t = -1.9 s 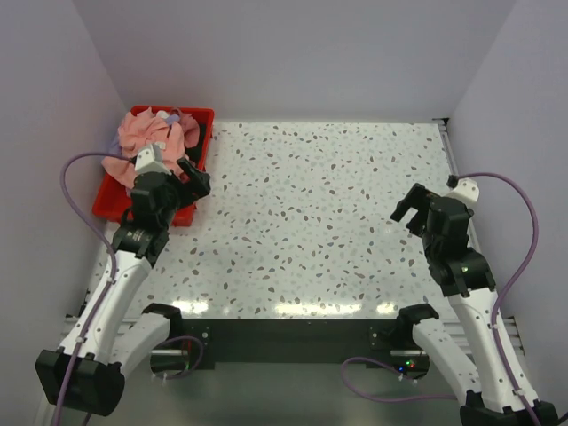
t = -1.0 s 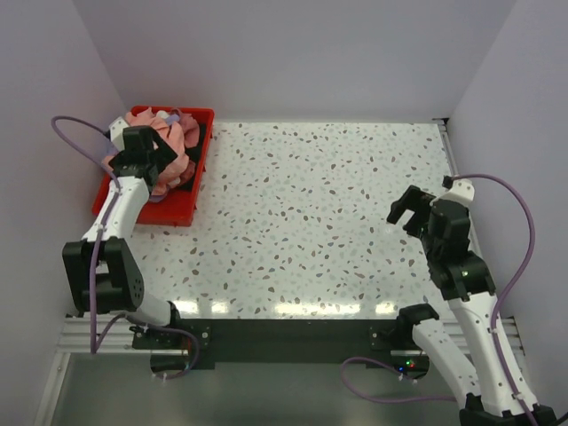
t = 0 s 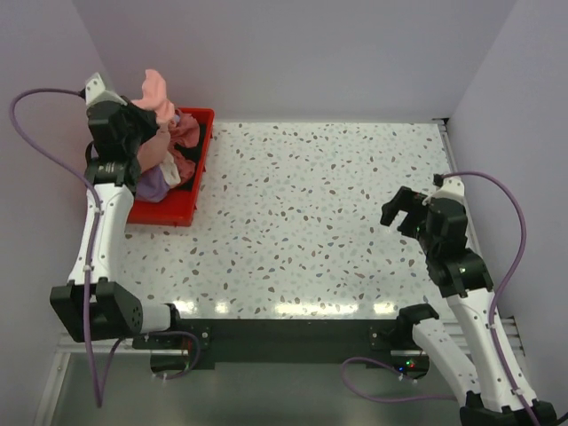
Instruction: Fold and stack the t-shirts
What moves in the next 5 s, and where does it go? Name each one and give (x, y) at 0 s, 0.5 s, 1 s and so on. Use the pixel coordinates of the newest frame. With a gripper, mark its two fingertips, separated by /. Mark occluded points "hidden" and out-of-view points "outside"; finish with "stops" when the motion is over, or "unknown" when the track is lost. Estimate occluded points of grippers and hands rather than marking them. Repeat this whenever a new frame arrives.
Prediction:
salmon pink t-shirt: (154, 126) (200, 111) (281, 189) (303, 240) (304, 248) (304, 248) (306, 245) (318, 215) (297, 176) (308, 184) (319, 210)
robot's left gripper: (153, 113)/(153, 113) (190, 52)/(190, 52) (267, 87)/(268, 87) (252, 187)/(253, 187) (242, 192)/(242, 192) (240, 195)/(240, 195) (237, 195)/(237, 195) (241, 157)/(241, 157) (183, 119)/(184, 119) (204, 100)/(205, 100) (247, 148)/(273, 140)
robot's right gripper: (384, 205)/(416, 214) (385, 203)/(416, 212) (384, 204)/(415, 212) (333, 234)/(362, 231) (282, 301)/(302, 283) (279, 307)/(290, 297) (300, 266)/(300, 266) (368, 169)/(368, 169) (450, 137)/(450, 137) (471, 109)/(471, 109) (395, 133)/(424, 135)

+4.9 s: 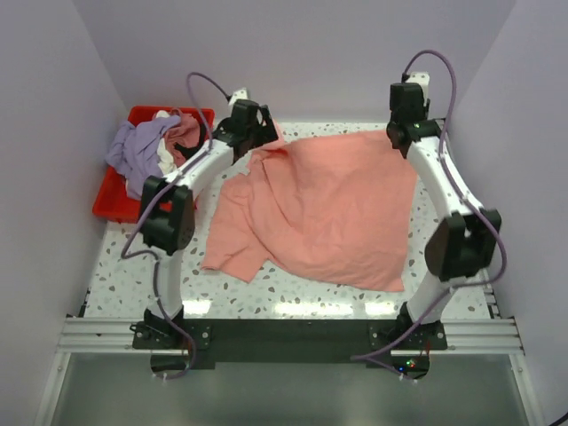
salmon pink t-shirt: (319, 209) (314, 216) (312, 218) (312, 198) (318, 183) stops
robot's left gripper: (247, 141)/(273, 132) (232, 160)/(260, 151) (235, 209)/(262, 204) (243, 196)/(269, 190) (253, 174)/(276, 166) (231, 197)/(258, 189) (222, 233)/(243, 225) (226, 232)/(236, 228) (235, 229)/(235, 229) (229, 231)/(229, 231) (227, 231)/(227, 231)
robot's right gripper: (406, 128)/(419, 129) (384, 165)/(416, 171) (365, 224)/(394, 233) (360, 194)/(386, 201) (370, 162)/(395, 170) (379, 168)/(407, 180) (374, 197)/(401, 210) (374, 197)/(401, 210) (389, 201)/(416, 216) (403, 219)/(426, 235) (405, 226)/(419, 236)

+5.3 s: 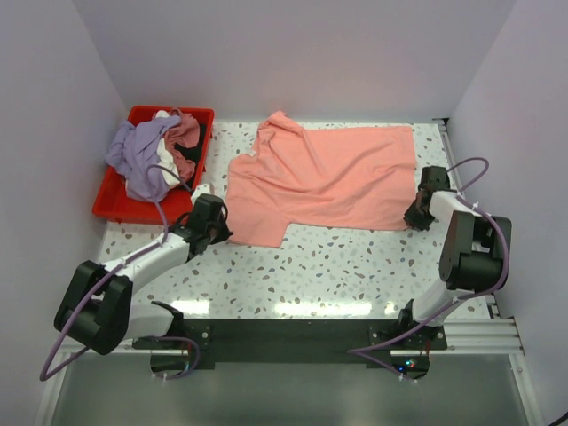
salmon pink t-shirt: (319, 179) (323, 172) (321, 162) (307, 186) (303, 216) (316, 224) (319, 225) (319, 230) (320, 236) (321, 240) (321, 241)
robot's left gripper: (227, 230)/(227, 230) (229, 212)/(229, 212) (201, 122)/(201, 122) (76, 69)/(76, 69) (171, 59)/(171, 59) (259, 136)/(259, 136) (255, 139)/(255, 139) (244, 149)/(244, 149) (236, 180)/(236, 180) (235, 202)/(235, 202) (236, 205)/(236, 205)
robot's right gripper: (409, 225)/(412, 227) (413, 219)/(414, 220) (462, 155)/(462, 155) (562, 139)/(562, 140) (493, 141)/(494, 141) (424, 175)/(424, 175) (417, 175)/(417, 176) (425, 169)/(425, 169) (426, 177)/(427, 177) (427, 182)/(430, 183) (401, 180)/(431, 189)

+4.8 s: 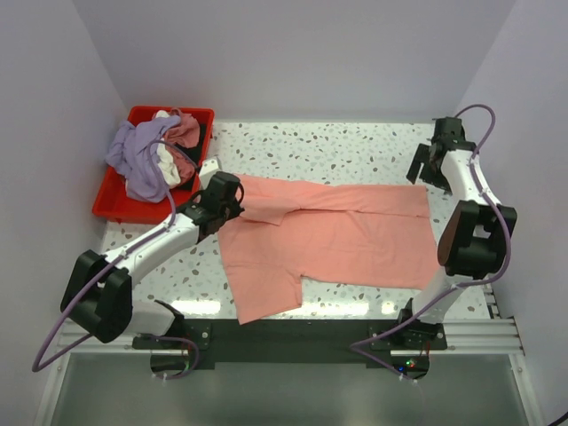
robot's left gripper: (235, 205)/(235, 205) (239, 203)/(239, 203) (236, 195)/(236, 195) (237, 195)/(237, 195) (237, 196)/(237, 196) (237, 197)/(237, 197) (238, 215)/(238, 215) (237, 232)/(238, 232) (222, 226)/(249, 216) (243, 204)/(269, 196) (246, 185)/(270, 176)
robot's right gripper: (415, 182)/(444, 192) (316, 204)/(341, 199) (271, 229)/(285, 222) (271, 222)/(282, 216) (277, 219)/(279, 218) (279, 218)/(280, 217) (287, 225)/(287, 225) (291, 236)/(295, 233) (293, 227)/(320, 216) (359, 198)/(387, 202) (368, 188)/(394, 194)

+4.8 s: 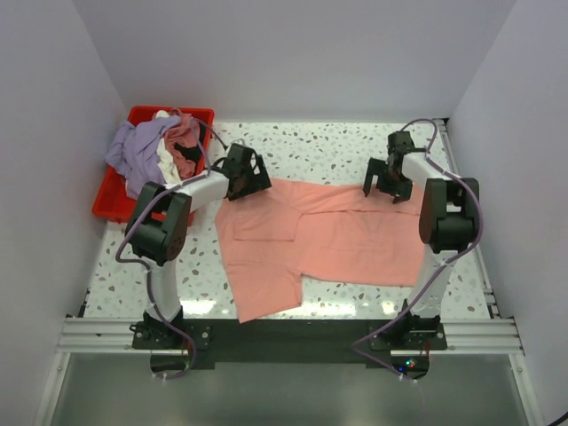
salmon pink t-shirt: (319, 241) (321, 217) (321, 214) (321, 213) (321, 213) (321, 213) (323, 211) (324, 210) (325, 208) (326, 204) (326, 198)
robot's left gripper: (244, 194)/(269, 186) (247, 173)/(270, 163) (239, 183)/(265, 174) (222, 265)/(251, 259) (237, 286)/(255, 284) (253, 285)/(253, 285) (262, 272)/(262, 272) (263, 261)/(263, 261) (259, 246)/(259, 246) (267, 220)/(267, 220) (262, 200)/(262, 200)
robot's right gripper: (367, 195)/(393, 202) (369, 176)/(395, 183) (375, 179)/(402, 188) (379, 204)/(405, 218) (384, 205)/(411, 219) (390, 213)/(418, 228) (419, 245)/(439, 269) (424, 250)/(435, 268) (429, 254)/(429, 254) (429, 235)/(429, 235) (426, 218)/(426, 218)

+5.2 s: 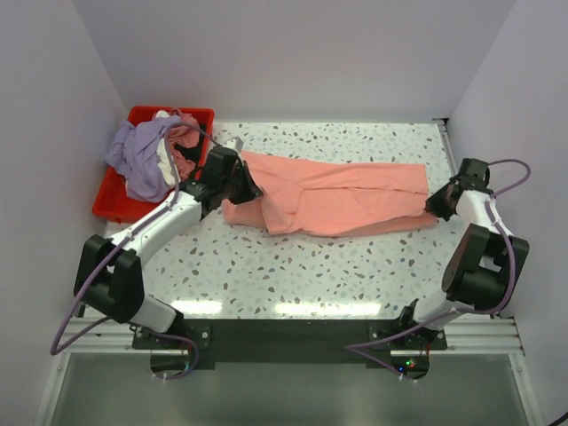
robot's left gripper: (261, 194)/(261, 194) (260, 178)/(260, 178) (252, 174)/(252, 174) (248, 173)/(256, 169) (235, 178)/(259, 167) (243, 203)/(255, 197) (240, 211)/(244, 209) (239, 211)/(242, 209) (238, 210)/(241, 209) (234, 210)/(248, 204) (251, 191)/(275, 183)
robot's right gripper: (427, 209)/(427, 209) (426, 196)/(426, 196) (424, 196)/(424, 196) (420, 194)/(425, 199) (377, 166)/(404, 176) (285, 197)/(298, 194) (270, 209)/(282, 205) (276, 196)/(277, 196) (278, 176)/(283, 176) (316, 159)/(341, 167) (367, 168)/(393, 177)

